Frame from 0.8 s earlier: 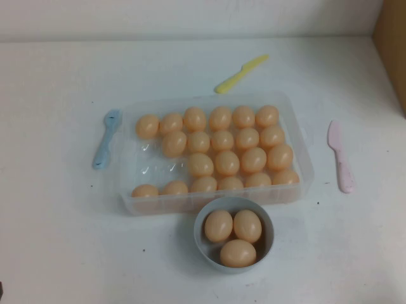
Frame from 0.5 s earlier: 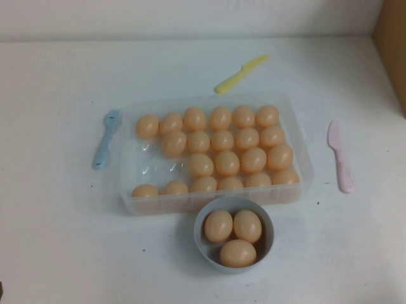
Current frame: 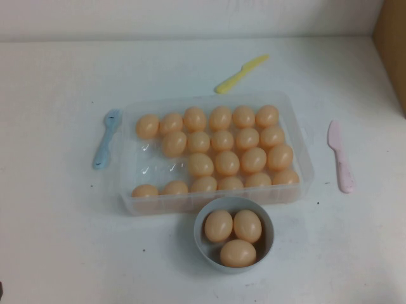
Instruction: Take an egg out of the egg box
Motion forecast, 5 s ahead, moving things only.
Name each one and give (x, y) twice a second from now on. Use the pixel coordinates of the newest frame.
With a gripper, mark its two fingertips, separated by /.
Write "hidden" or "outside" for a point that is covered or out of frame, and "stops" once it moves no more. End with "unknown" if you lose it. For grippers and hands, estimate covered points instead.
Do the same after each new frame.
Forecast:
brown egg: (253, 160) (253, 160) (253, 160) (253, 160) (253, 160) (253, 160) (253, 160) (253, 160) (253, 160) (253, 160) (251, 149)
robot's right gripper: outside outside outside outside outside (342, 106)/(342, 106) (253, 139)/(264, 129) (247, 157)/(264, 142) (246, 165)/(263, 150) (244, 169)/(260, 154) (240, 161)/(256, 147)

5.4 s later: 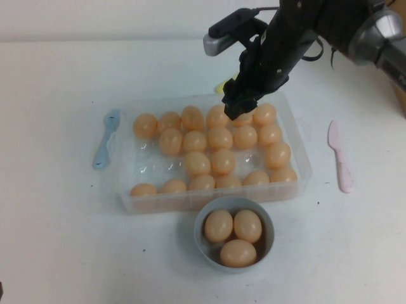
brown egg: (243, 106) (237, 170) (230, 222) (224, 229) (219, 236) (215, 240) stops
robot's right gripper: (232, 113)/(251, 98) (235, 176)/(255, 157) (221, 231)/(239, 211) (215, 237)/(234, 217) (215, 231)/(236, 209) (222, 220)/(233, 209) (260, 157)/(261, 157) outside outside outside outside

